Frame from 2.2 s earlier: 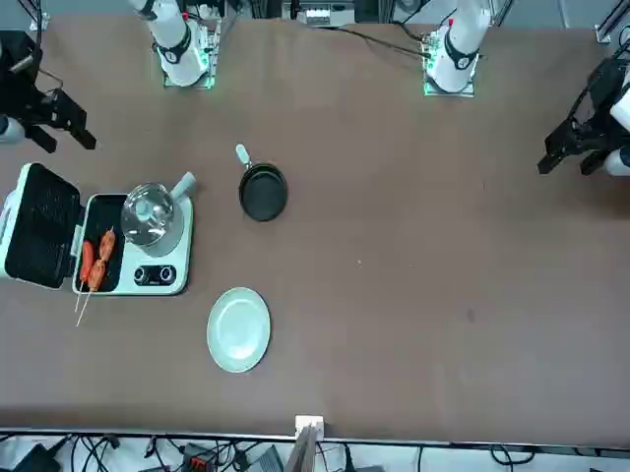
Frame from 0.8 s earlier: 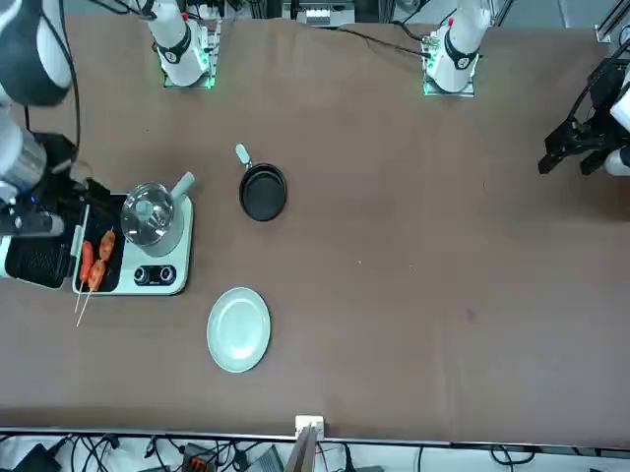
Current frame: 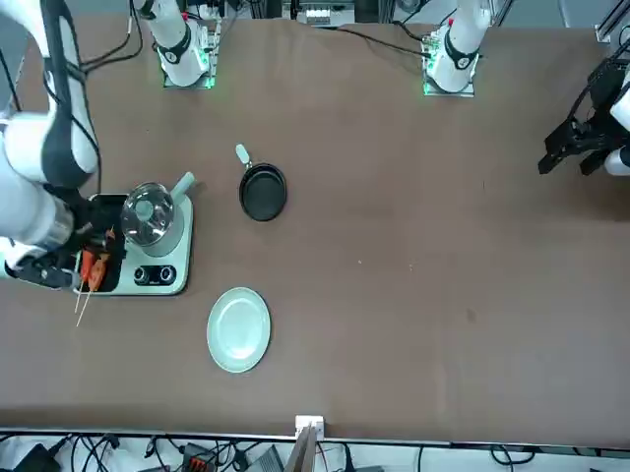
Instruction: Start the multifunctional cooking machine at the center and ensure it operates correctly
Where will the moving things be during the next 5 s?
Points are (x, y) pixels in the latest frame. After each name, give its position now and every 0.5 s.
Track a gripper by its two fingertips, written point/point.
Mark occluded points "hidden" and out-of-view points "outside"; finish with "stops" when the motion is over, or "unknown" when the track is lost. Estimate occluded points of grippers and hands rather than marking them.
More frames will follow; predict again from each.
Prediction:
left gripper: (103, 265)/(125, 254) (134, 276)/(151, 265) (159, 285)/(172, 273) (166, 289)/(174, 272) (168, 289)/(174, 271) stops

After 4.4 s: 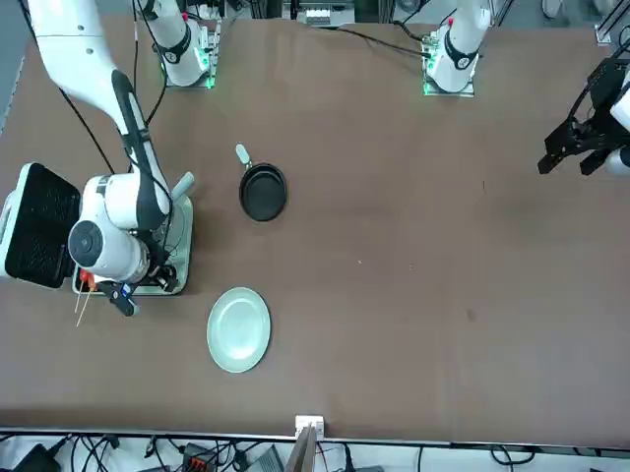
left gripper: (170, 289)/(174, 271) (170, 287)/(174, 271) (170, 284)/(173, 271) (170, 283)/(173, 270) (171, 282)/(173, 269) (171, 281)/(173, 268) (173, 280)/(171, 267) (174, 279)/(169, 265) (161, 276)/(154, 261) (144, 272)/(134, 256) (127, 268)/(115, 252)

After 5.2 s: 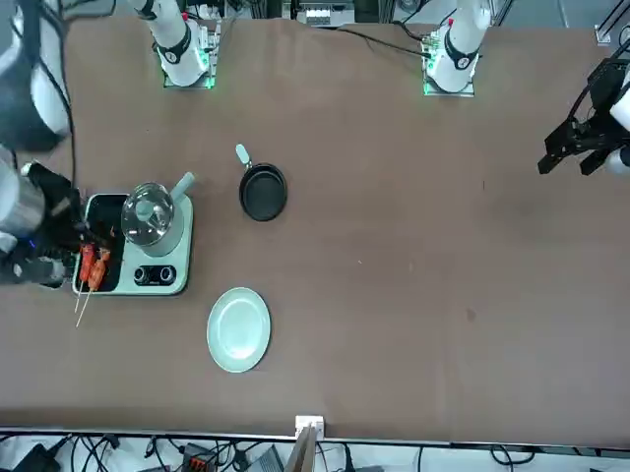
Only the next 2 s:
left gripper: (99, 255)/(109, 242) (61, 206)/(94, 202) (54, 171)/(93, 170) (51, 153)/(90, 151) (49, 145)/(89, 142)

